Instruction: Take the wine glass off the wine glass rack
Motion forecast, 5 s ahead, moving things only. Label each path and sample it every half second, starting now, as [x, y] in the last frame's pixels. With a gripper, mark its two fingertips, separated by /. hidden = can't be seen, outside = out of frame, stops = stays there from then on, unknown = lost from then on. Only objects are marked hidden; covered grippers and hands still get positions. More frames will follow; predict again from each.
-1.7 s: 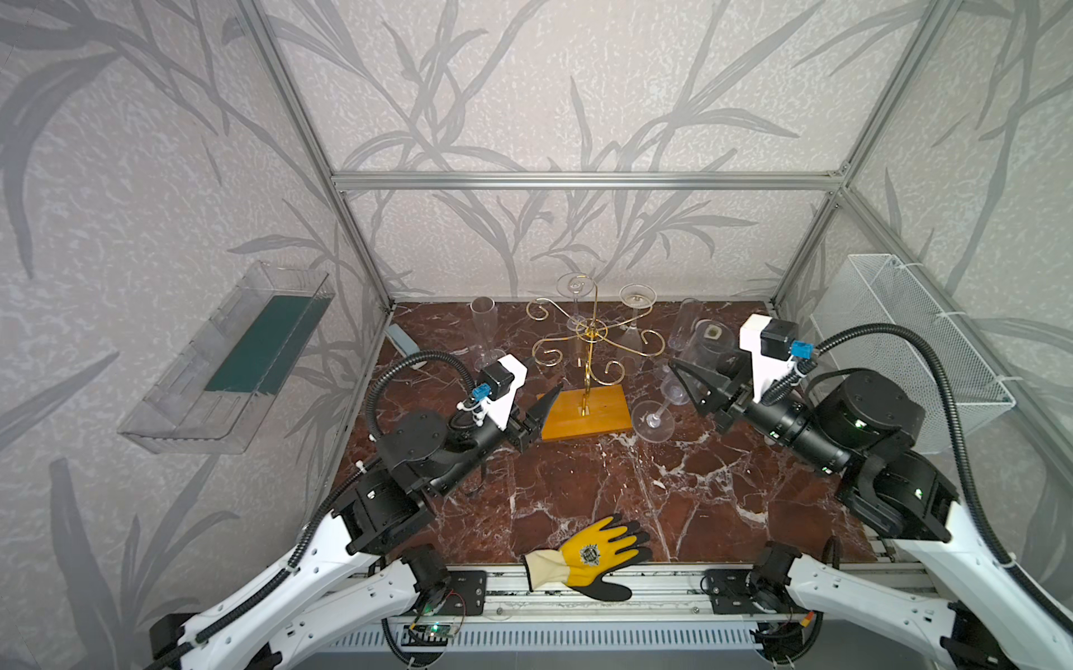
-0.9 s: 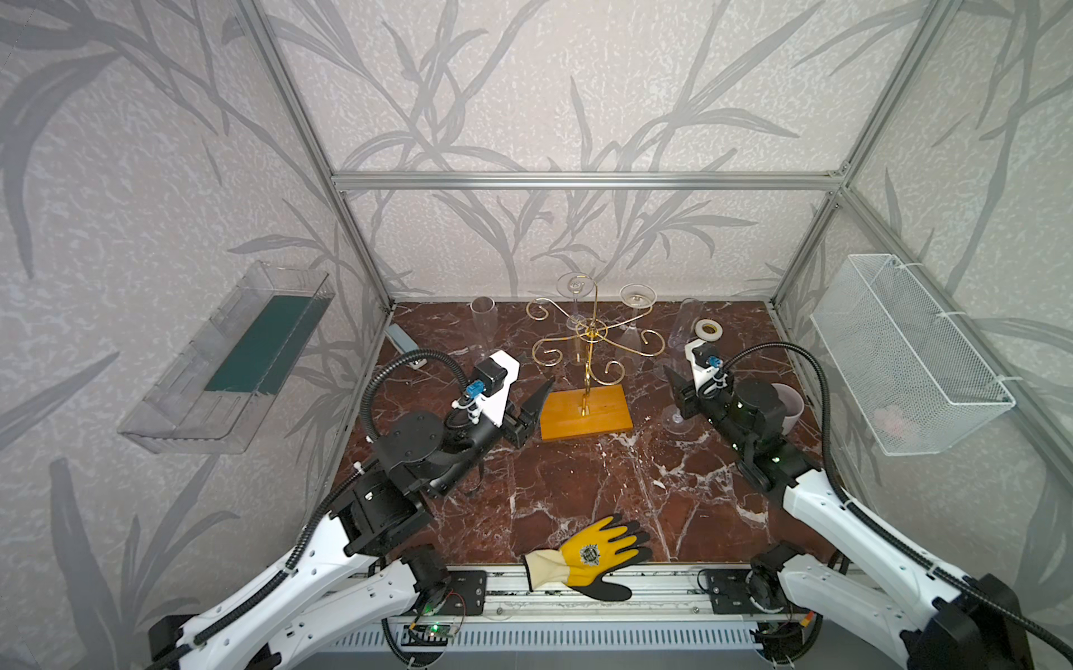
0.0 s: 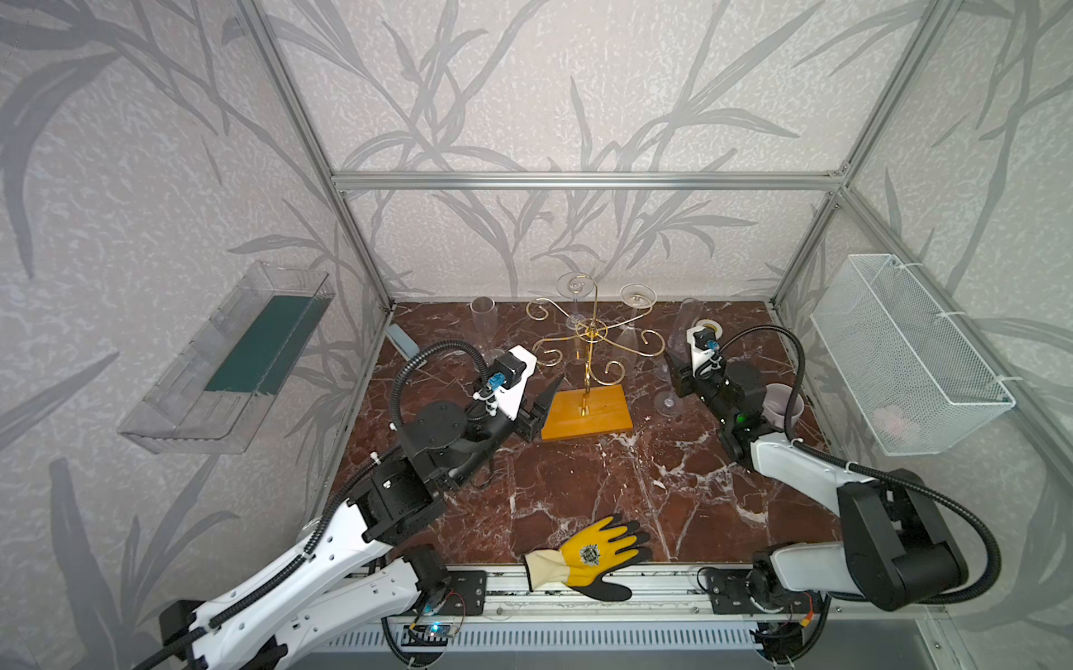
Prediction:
left gripper: [565, 374]/[525, 362] [561, 375]/[520, 362] [547, 369]/[502, 360] [540, 364]/[497, 357] [516, 295]/[479, 291] [527, 257]/[507, 253] [557, 263]/[549, 256] [566, 274]/[558, 266] [569, 277]/[563, 271] stops
right gripper: [664, 350]/[689, 347] [668, 352]/[692, 348] [666, 356]/[701, 350] [677, 354]/[716, 350] [693, 364]/[734, 360] [700, 385]/[743, 379] [699, 405]/[743, 396] [699, 412]/[744, 402] [700, 414]/[745, 404] [704, 414]/[749, 403] [710, 415]/[754, 402]

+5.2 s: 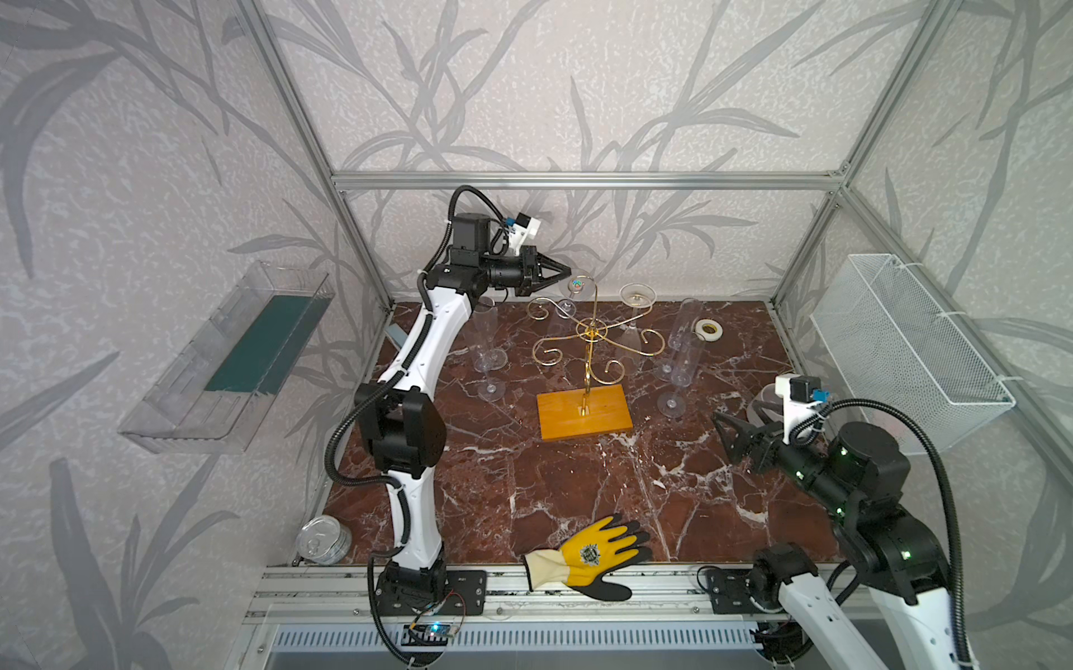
clear wine glass: [567, 312] [567, 303] [572, 301] [576, 303] [569, 308] [554, 304] [541, 290] [559, 295] [594, 291] [629, 271] [650, 283]
left gripper: [572, 271]/[570, 268] [573, 263]/[572, 260] [581, 261]/[579, 258] [585, 265]/[583, 261] [581, 273]/[580, 268] [570, 270]/[568, 267] [561, 269]/[559, 265] [582, 299]/[579, 295] [616, 341]/[612, 336] [646, 374]/[642, 370] [652, 384]/[649, 379]
right gripper: [713, 415]/[756, 402] [714, 417]/[759, 404] [714, 419]/[759, 404] [715, 419]/[760, 406] [716, 421]/[762, 407] [716, 422]/[763, 408] [717, 416]/[761, 401] [711, 387]/[752, 366] [687, 368]/[718, 343] [646, 365]/[666, 332] [625, 357]/[649, 328]

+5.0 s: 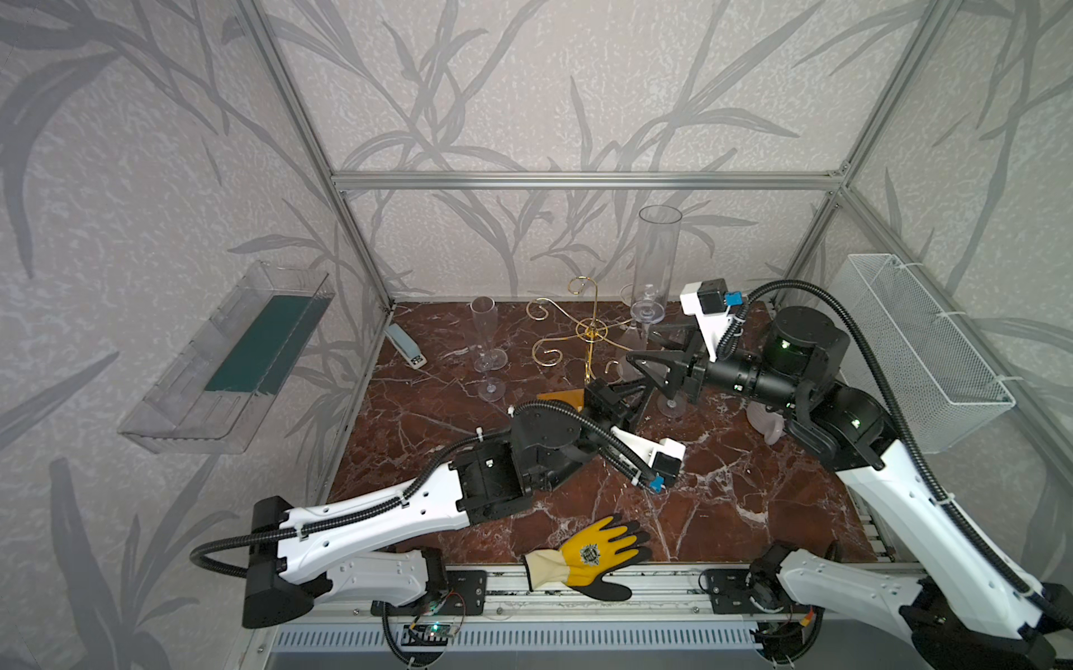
clear wine glass: [650, 283] [647, 278] [647, 278] [646, 289] [640, 310] [633, 325] [624, 331] [609, 341] [571, 364] [505, 393] [483, 401]
left gripper: [652, 384]/[649, 379] [654, 378]/[649, 374] [650, 387]/[647, 372] [617, 366]/[606, 334] [596, 327]/[576, 289] [625, 317]/[609, 286] [642, 318]/[628, 289] [640, 320]/[625, 294] [600, 345]/[582, 324] [526, 376]/[499, 367] [495, 383]/[473, 379]
right gripper: [625, 357]/[649, 328] [627, 344]/[641, 333] [627, 341]/[633, 336] [626, 348]/[631, 343] [620, 365]/[626, 360] [611, 381]/[617, 376] [605, 388]/[612, 383] [600, 399]/[609, 393] [616, 404]/[640, 383] [664, 397]/[706, 342] [700, 403]/[745, 351]

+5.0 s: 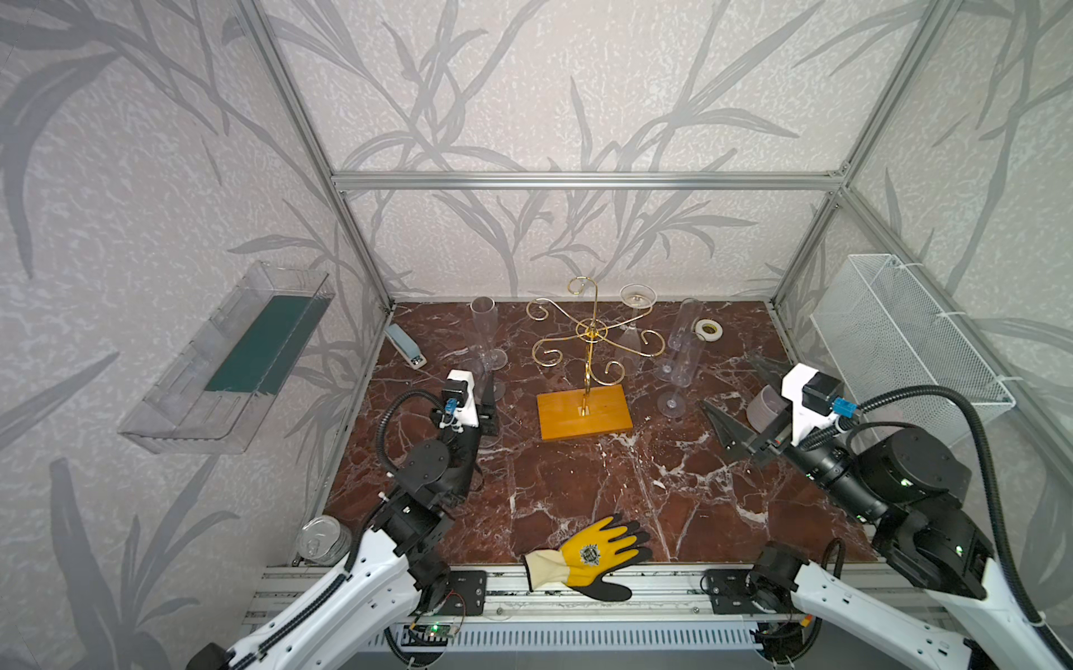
left gripper: [493, 384]/[471, 380] [488, 368]/[468, 367] [492, 369]/[473, 368] [498, 377]/[480, 372] [501, 377]/[478, 370] [506, 374]/[473, 365] [486, 352]/[449, 352] [488, 363]/[446, 362] [489, 370]/[444, 368] [490, 377]/[443, 374] [488, 379]/[439, 375]
right gripper: [702, 404]/[748, 352] [708, 402]/[761, 357] [708, 400]/[763, 358] [713, 399]/[768, 360] [712, 398]/[769, 359] [711, 395]/[771, 357] [676, 328]/[724, 318] [662, 276]/[679, 270] [647, 281]/[659, 275] [632, 286]/[639, 280] [634, 281]/[637, 276]

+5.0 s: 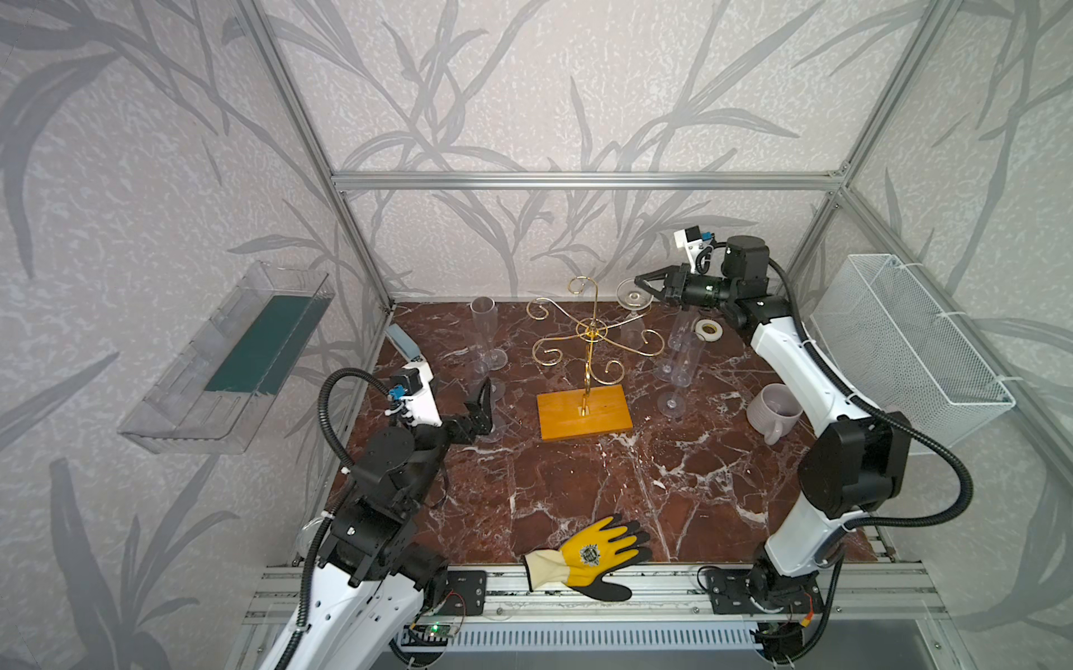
clear wine glass: [632, 330] [633, 327] [634, 325] [635, 327] [625, 327] [616, 292] [628, 266] [631, 280] [602, 322] stops
left gripper: [488, 379]/[439, 375] [484, 384]/[435, 381] [480, 387]/[429, 385] [480, 387]/[429, 386] [480, 389]/[429, 387] [477, 388]/[425, 387] [490, 375]/[440, 374] [530, 361]/[493, 355] [580, 360]/[562, 345] [590, 366]/[575, 353] [599, 371]/[589, 362]
right gripper: [634, 281]/[637, 276] [634, 279]/[637, 275] [639, 276]/[640, 273] [643, 279]/[645, 276] [632, 286]/[634, 281] [621, 264]/[624, 260] [627, 268]/[631, 262] [619, 329]/[622, 321] [590, 410]/[593, 404] [585, 412]/[589, 405] [581, 413]/[584, 406]

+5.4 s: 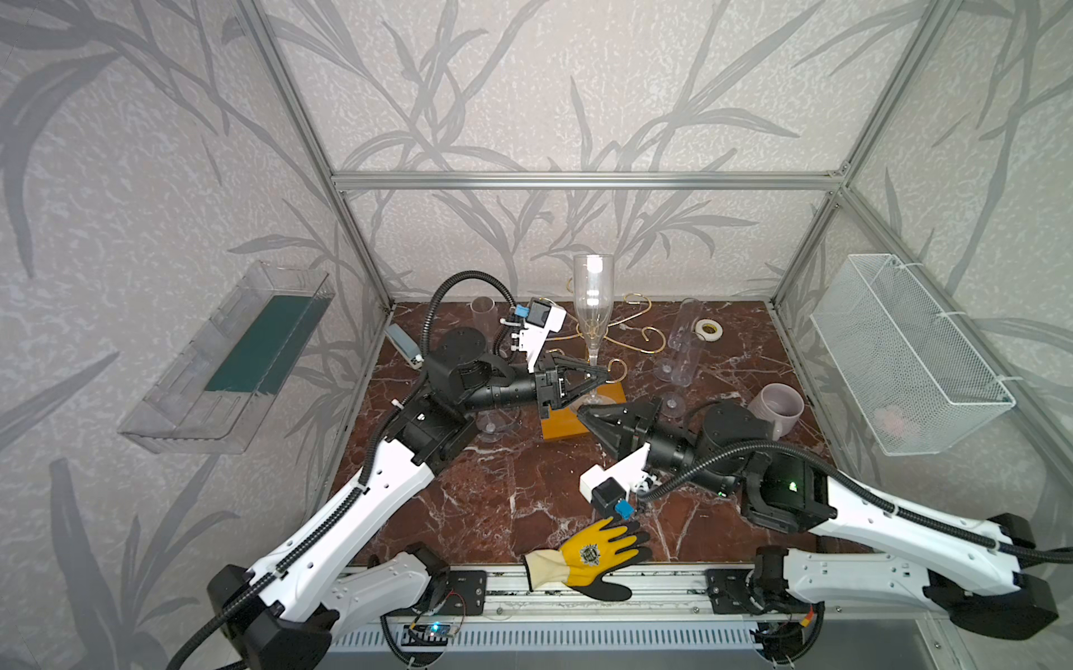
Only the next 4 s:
clear wine glass: [593, 320] [588, 317] [568, 320] [555, 325] [568, 335] [595, 350] [609, 358] stops
left gripper: [607, 375]/[600, 368] [604, 372]/[599, 367] [592, 372]/[587, 365] [573, 372]/[568, 367] [578, 379]/[573, 375] [594, 391]/[589, 386] [601, 398]/[595, 393] stops
right gripper: [577, 414]/[580, 407] [572, 435]/[575, 389] [577, 430]/[595, 374] [590, 380]/[639, 320] [629, 328]/[675, 281] [587, 346]/[624, 309] [581, 346]/[619, 321] stops

